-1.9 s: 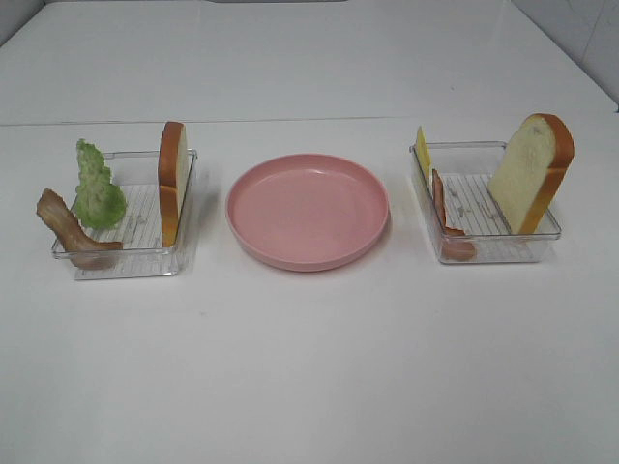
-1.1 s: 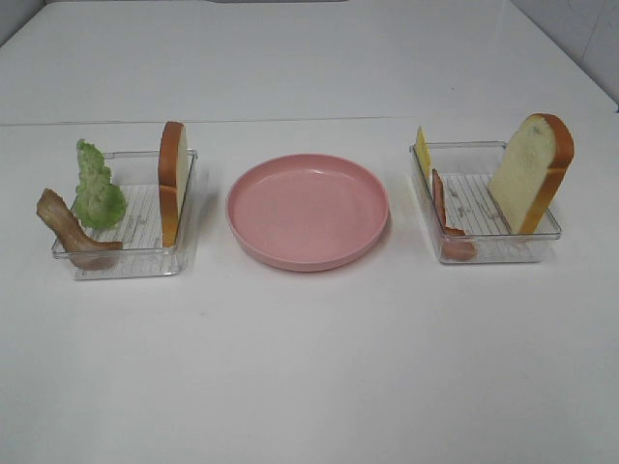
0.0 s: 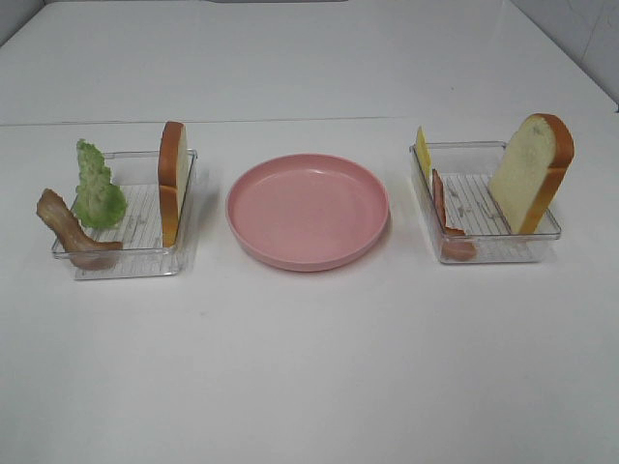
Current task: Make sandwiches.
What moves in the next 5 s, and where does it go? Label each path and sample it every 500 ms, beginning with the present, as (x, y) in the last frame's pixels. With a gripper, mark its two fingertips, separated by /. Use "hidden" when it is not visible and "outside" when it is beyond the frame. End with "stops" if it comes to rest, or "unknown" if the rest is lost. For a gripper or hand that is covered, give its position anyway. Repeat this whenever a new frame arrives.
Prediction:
white bread slice: (173, 184) (173, 184) (173, 184) (173, 184) (173, 184) (173, 184) (169, 186) (164, 160) (218, 114) (259, 134) (298, 165)
left gripper: outside outside (0, 121)/(43, 121) (55, 127)/(104, 127) (110, 134)/(165, 134) (133, 150)/(184, 149) (153, 154)/(183, 156) (153, 122)/(174, 126) (199, 75)/(219, 77) (236, 99)/(256, 98) (272, 134)/(290, 130)

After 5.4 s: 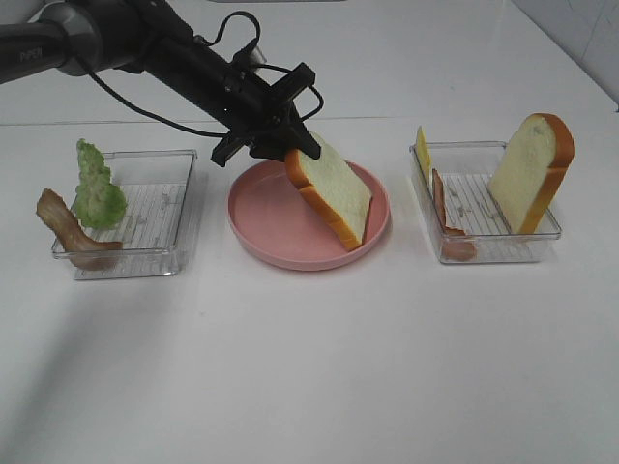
white bread slice: (329, 190) (320, 197) (313, 206) (308, 215) stops
left gripper: (300, 161)/(318, 156) (280, 173)/(318, 160) (253, 173)/(305, 158) (211, 147)/(270, 138) (152, 80)/(221, 81) (65, 57)/(137, 60) (8, 80)/(79, 81) (28, 129)/(95, 128) (45, 167)/(109, 164) (59, 172)/(102, 170) (76, 174)/(89, 174)

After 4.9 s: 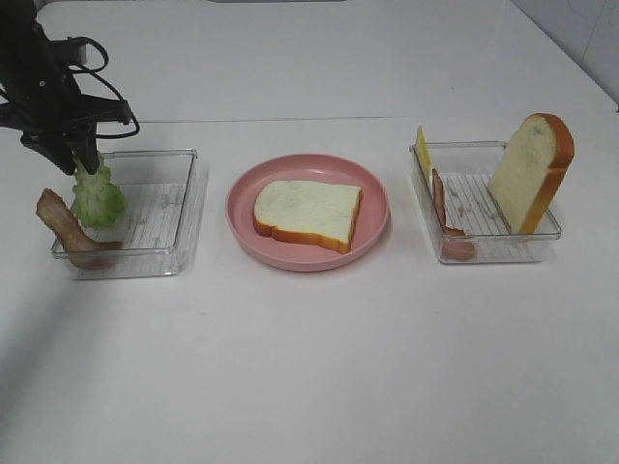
green lettuce leaf: (97, 189) (93, 180) (109, 127) (199, 102) (313, 90) (351, 155) (338, 174) (321, 190) (307, 204) stops
left gripper: (72, 174)/(93, 173) (74, 164)/(84, 165) (93, 114)/(102, 115) (186, 90)/(195, 88) (305, 78)/(313, 74) (343, 144)/(351, 140) (323, 156)/(338, 154) (299, 165)/(321, 164) (269, 168)/(302, 169) (202, 140)/(264, 149) (120, 129)/(189, 140)

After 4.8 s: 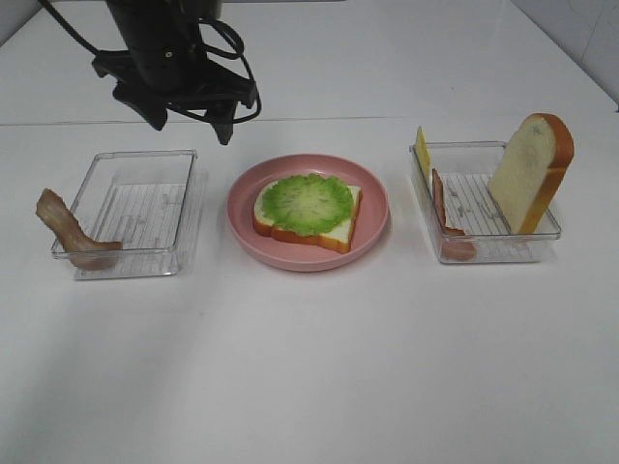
brown bacon strip: (74, 235) (74, 235) (74, 235) (74, 235) (74, 235) (74, 235) (74, 235) (75, 235) (87, 225) (125, 189) (186, 127)
left gripper: (159, 129)/(224, 144) (63, 129)/(136, 133) (13, 133)/(65, 135) (0, 173)/(37, 170) (1, 195)/(62, 189) (13, 219)/(74, 212) (29, 213)/(66, 209) (45, 209)/(57, 208) (61, 198)/(70, 197) (105, 162)/(113, 158) (170, 99)/(177, 92)

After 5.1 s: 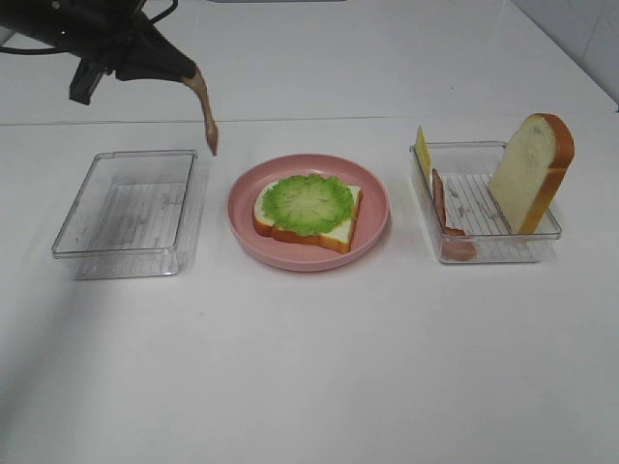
brown bacon strip: (205, 107) (303, 113) (354, 149) (350, 181) (328, 188) (318, 194) (309, 200) (303, 204) stops
left gripper: (190, 78)/(196, 71) (289, 85)/(295, 77) (343, 122)/(349, 114) (333, 160)/(339, 152) (295, 177)/(302, 171) (269, 173)/(294, 161) (244, 165)/(291, 147) (201, 150)/(269, 132) (87, 106)/(170, 115) outside outside

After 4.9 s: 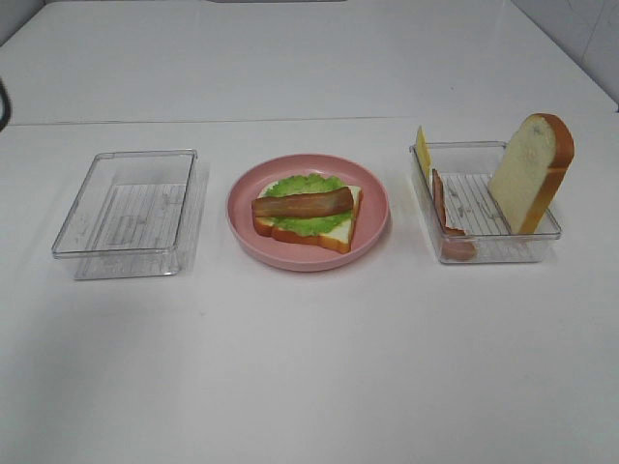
reddish bacon strip: (448, 221) (448, 221) (448, 221) (448, 221) (448, 221) (448, 221) (448, 221) (448, 218) (448, 214) (438, 189) (425, 158)
right gripper: outside outside outside (613, 76)/(617, 77) (554, 106)/(573, 105) (481, 144)/(516, 139) (418, 176)/(466, 170) (425, 179)/(458, 175) (433, 181)/(449, 181) (433, 155)/(441, 157) (428, 120)/(436, 123)

